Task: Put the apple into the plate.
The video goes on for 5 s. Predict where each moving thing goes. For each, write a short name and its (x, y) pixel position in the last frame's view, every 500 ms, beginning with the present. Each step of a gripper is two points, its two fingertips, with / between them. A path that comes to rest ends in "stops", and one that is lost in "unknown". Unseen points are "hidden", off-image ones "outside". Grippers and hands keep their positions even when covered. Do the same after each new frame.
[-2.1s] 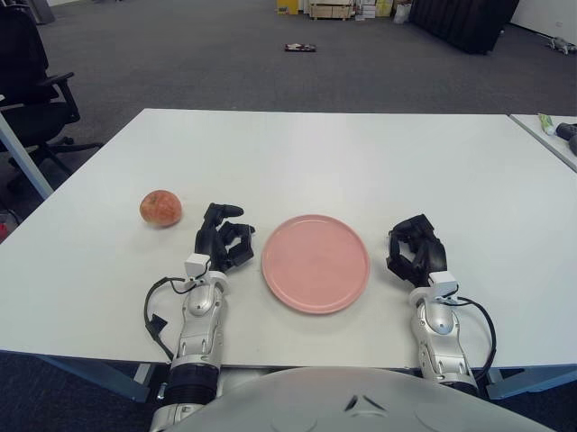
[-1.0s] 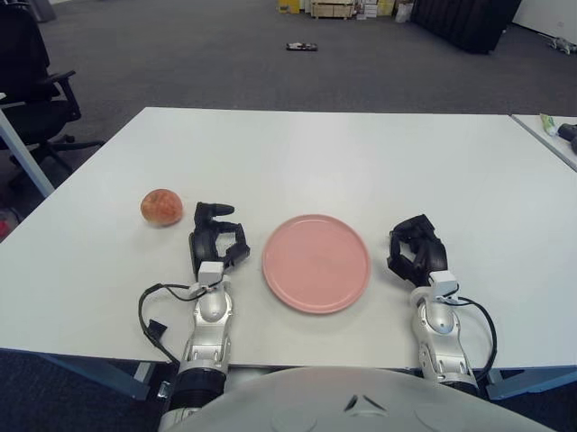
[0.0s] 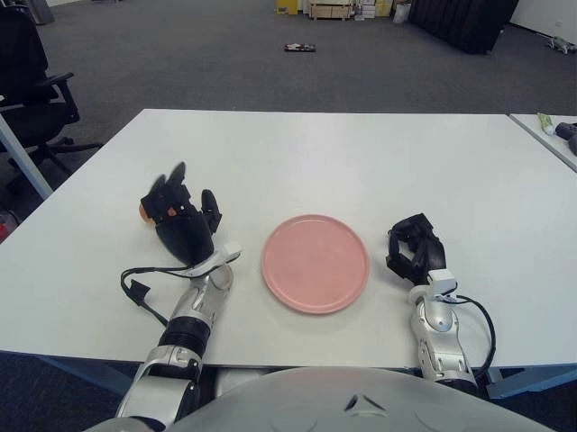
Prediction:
red apple: (160, 208) (160, 208) (160, 208) (160, 207) (158, 204) (156, 200) (151, 199) (152, 200) (155, 201) stops
left gripper: (206, 191)/(183, 163) (206, 187)/(140, 155) (207, 194)/(138, 156) (206, 201)/(145, 157) (200, 201)/(144, 159) (193, 201)/(142, 161) (185, 197)/(136, 163) (182, 202)/(145, 169) (181, 208)/(158, 175) (179, 212)/(167, 178) (179, 212)/(171, 179)

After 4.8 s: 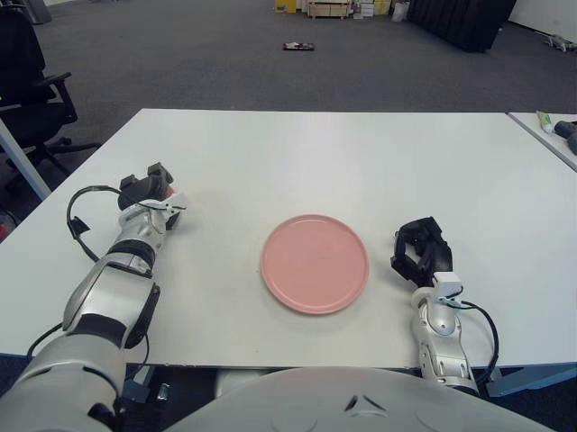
red apple: (157, 201) (157, 201) (157, 201) (158, 200) (163, 198) (170, 195) hidden hidden hidden hidden hidden
left gripper: (179, 212)/(170, 178) (179, 212)/(173, 179) (178, 211)/(175, 181) (178, 210)/(177, 183) (183, 210)/(185, 182) (192, 206)/(200, 178) (203, 186)/(214, 166) (213, 170)/(226, 157) (213, 173)/(228, 162) (205, 182)/(219, 159) (191, 194)/(203, 151)

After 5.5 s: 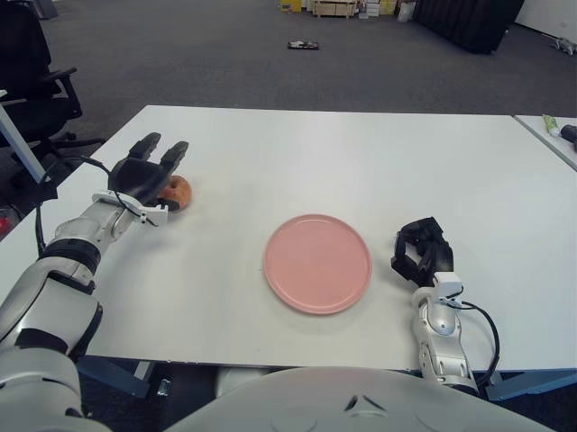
left gripper: (178, 206)/(187, 143) (183, 219)/(192, 160) (187, 223)/(195, 166) (192, 220)/(199, 166) (196, 219)/(203, 167) (192, 214)/(199, 175) (186, 215)/(198, 181) (180, 217)/(194, 189) (176, 219)/(191, 195) stops

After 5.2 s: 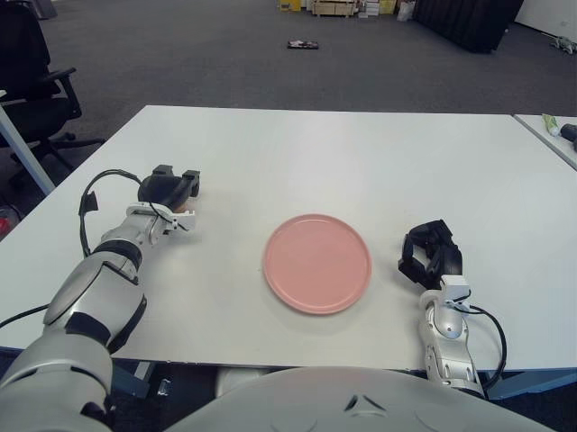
red apple: (171, 195) (176, 185) (185, 163) (217, 159) (250, 176) (290, 202) (307, 230) (307, 238) (310, 243) (313, 249) (314, 251)
left gripper: (179, 217)/(196, 193) (186, 200)/(202, 181) (193, 183)/(212, 161) (225, 182)/(245, 162) (253, 199)/(277, 183) (287, 225)/(315, 214) (297, 254)/(326, 249) (297, 258)/(325, 256) (303, 268)/(336, 256) (313, 269)/(353, 240) (313, 260)/(354, 215)

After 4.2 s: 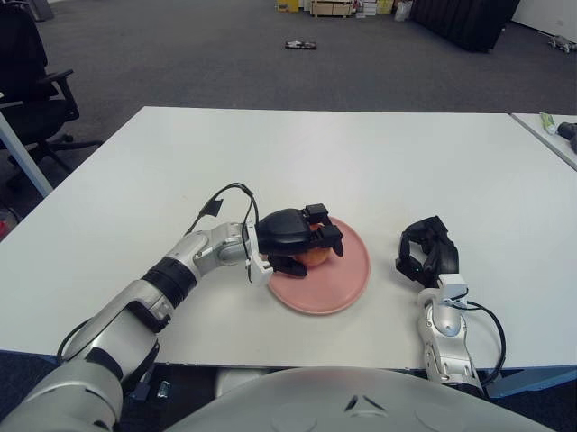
left gripper: (306, 273)/(342, 255) (318, 267)/(361, 229) (309, 254)/(350, 205) (289, 230)/(320, 173) (249, 202)/(257, 149) (221, 195)/(218, 171) (221, 197)/(229, 208) (236, 213)/(239, 229) (241, 215)/(242, 230) stops

